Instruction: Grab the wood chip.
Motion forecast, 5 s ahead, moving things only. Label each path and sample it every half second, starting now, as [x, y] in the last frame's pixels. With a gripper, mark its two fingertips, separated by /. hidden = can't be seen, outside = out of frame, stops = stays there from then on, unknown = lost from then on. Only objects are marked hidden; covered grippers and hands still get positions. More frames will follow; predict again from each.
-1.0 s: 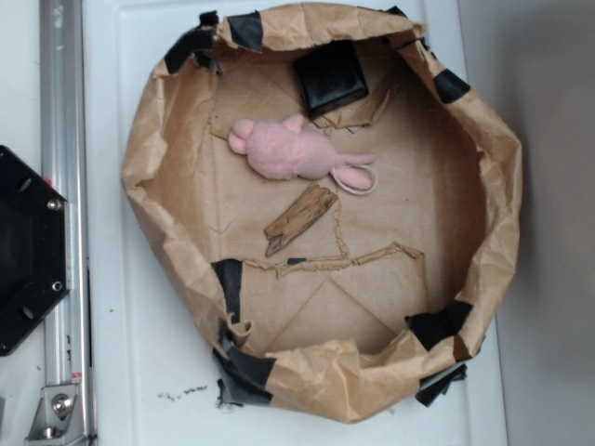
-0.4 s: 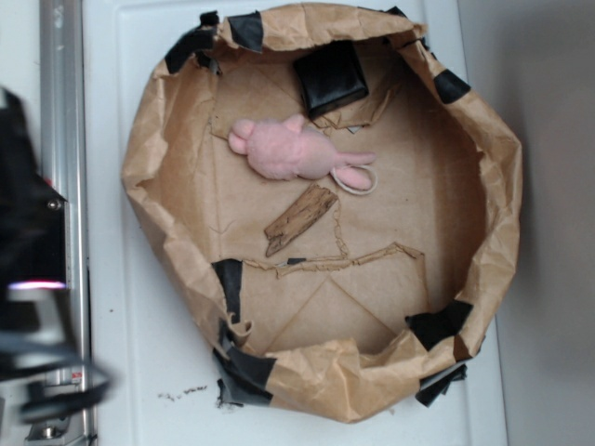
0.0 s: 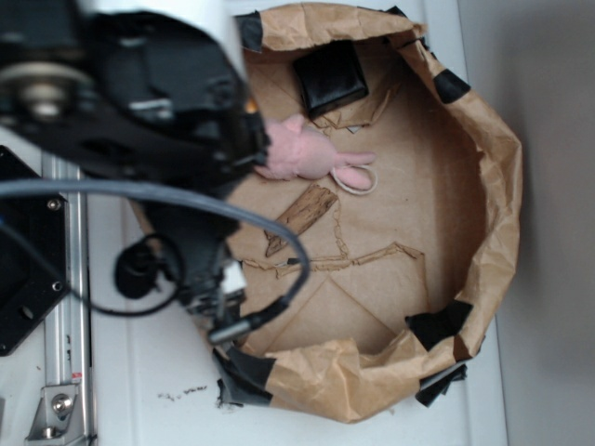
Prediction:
brown wood chip: [299, 218] [299, 218] [299, 218] hidden hidden hidden [282, 240] [281, 238] [280, 231] [282, 212] [290, 189]
pink plush bunny: [297, 153] [297, 153] [297, 153] [313, 158] [328, 163] stops
black robot gripper: [216, 251]/[191, 139] [281, 235]/[241, 147] [303, 225]/[266, 156] [305, 225]/[282, 177] [307, 226]/[298, 197] [282, 225]/[263, 190] [310, 238]/[260, 163] [308, 256]/[270, 197] [294, 242]/[282, 214] [304, 223]/[298, 193] [322, 203]/[324, 165]

